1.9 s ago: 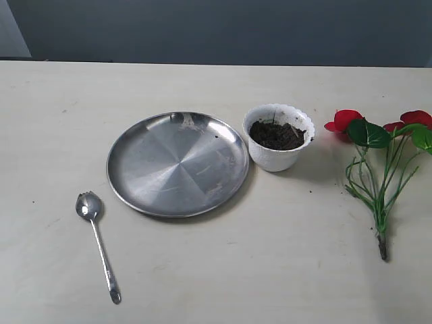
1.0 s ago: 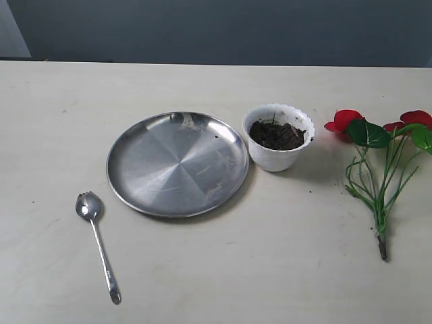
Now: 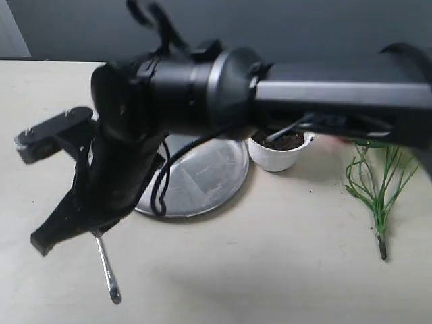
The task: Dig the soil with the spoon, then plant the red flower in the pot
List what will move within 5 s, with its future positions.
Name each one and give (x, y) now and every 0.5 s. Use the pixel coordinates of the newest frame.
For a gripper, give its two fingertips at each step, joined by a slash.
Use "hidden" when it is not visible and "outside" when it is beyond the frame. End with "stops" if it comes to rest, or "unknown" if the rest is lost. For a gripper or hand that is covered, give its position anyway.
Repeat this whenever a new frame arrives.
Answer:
metal spoon: (97, 240) (97, 240) (97, 240) (96, 243) (90, 258) hidden hidden (312, 112) (293, 109) (307, 134) (311, 142)
robot's right gripper: (91, 232)/(91, 232) (91, 276)/(108, 261) (86, 276)/(111, 257) (97, 278)/(113, 266) (102, 268)/(107, 264) (204, 130)/(206, 125) (334, 121)/(336, 116) (347, 125)/(348, 120) (319, 126)/(320, 121) (335, 148)/(336, 143) (335, 145)/(337, 140)

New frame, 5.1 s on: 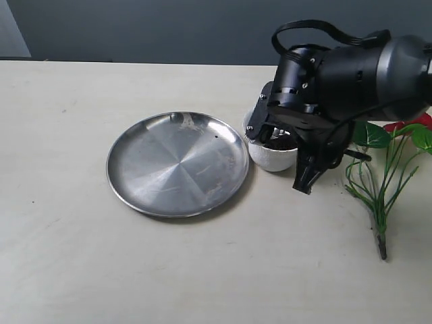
metal spoon: (311, 143) (314, 130) (313, 131) (301, 130) (196, 106) (184, 140) (182, 158) stops
robot's right gripper: (332, 151)/(334, 147) (341, 141)/(343, 137) (341, 141)/(343, 136) (326, 153)/(328, 148) (219, 136)/(223, 134) (192, 161)/(196, 159) (191, 177)/(206, 168) (251, 153)/(266, 141) (392, 170)/(428, 168) (387, 178)/(429, 180) (372, 171)/(413, 175)

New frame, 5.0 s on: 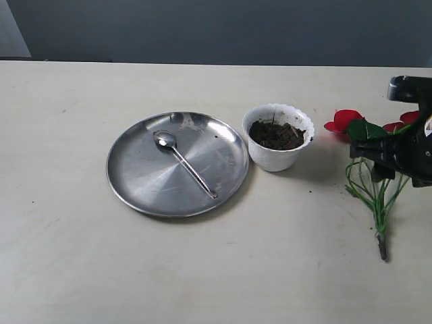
red flower with green stems and leaves: (383, 162) (383, 161) (380, 161) (376, 160) (373, 159) (371, 145) (375, 73) (317, 9) (294, 35) (281, 57) (281, 57)
robot's right gripper: (373, 175)/(414, 180) (358, 161)/(396, 162) (359, 173)/(396, 172) (363, 178)/(401, 177) (372, 179)/(382, 179) (376, 166)/(378, 166) (390, 99)/(392, 99) (319, 28)/(320, 28) (290, 68)/(291, 67) (281, 99)/(281, 98) (281, 101)/(282, 101)

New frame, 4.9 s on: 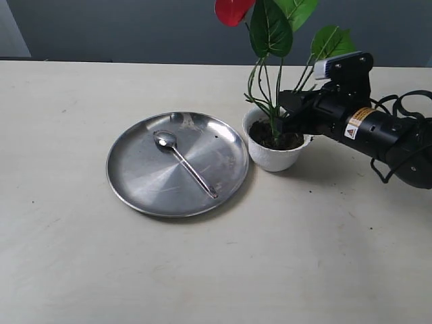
red flower with green stems and leaves: (281, 57) (284, 59) (281, 71) stops
robot's right gripper: (281, 101)/(282, 101) (278, 125)/(290, 121) (284, 113)/(297, 109) (334, 107)/(335, 107) (427, 108)/(427, 108) outside outside outside outside outside outside

